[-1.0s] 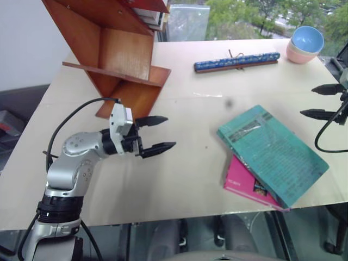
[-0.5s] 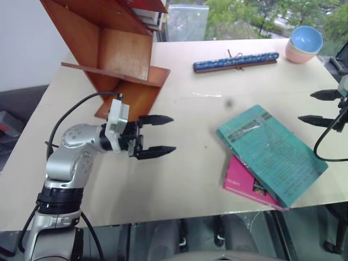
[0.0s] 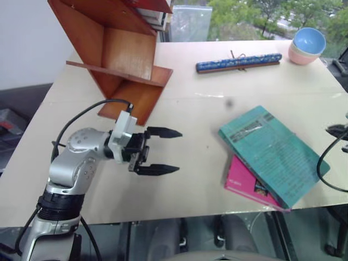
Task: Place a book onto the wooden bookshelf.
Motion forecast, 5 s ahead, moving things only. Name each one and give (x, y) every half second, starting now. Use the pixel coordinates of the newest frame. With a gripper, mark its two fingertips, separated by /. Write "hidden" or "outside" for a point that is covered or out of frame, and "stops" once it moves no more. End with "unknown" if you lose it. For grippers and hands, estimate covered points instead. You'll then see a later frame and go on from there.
teal book: (272, 151) (271, 152) (251, 149) (232, 139) (212, 130) (212, 130) (212, 130) (212, 130) (213, 129) (203, 119) (221, 59)
pink book: (260, 163) (260, 163) (254, 160) (236, 150) (217, 141) stops
left gripper: (182, 135)/(179, 169) (182, 139)/(178, 172) (179, 139)/(177, 171) (176, 138)/(175, 168) (166, 131)/(170, 160) (162, 130)/(168, 152) (172, 133)/(170, 138) (189, 127)/(183, 137) (192, 126)/(187, 131) (183, 115)/(179, 119) (185, 69)/(177, 74)
right gripper: (325, 129)/(330, 134) (323, 167)/(327, 171) (287, 163)/(290, 168) (265, 154)/(268, 158) (252, 136)/(250, 145) (273, 128)/(256, 156) (244, 131)/(229, 161) (238, 129)/(223, 162) (243, 127)/(226, 159) (244, 120)/(228, 152) (251, 110)/(234, 142)

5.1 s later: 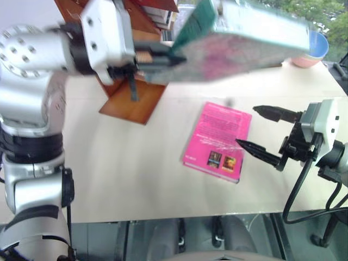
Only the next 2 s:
teal book: (226, 45) (167, 38) (110, 62) (110, 62) (114, 62)
left gripper: (186, 59)/(177, 63) (145, 40)/(140, 49) (113, 54)/(112, 67) (104, 59)/(105, 86) (154, 119)/(170, 134)
right gripper: (252, 108)/(235, 140) (250, 98)/(233, 130) (243, 89)/(226, 123) (247, 89)/(232, 120) (266, 129)/(250, 151)

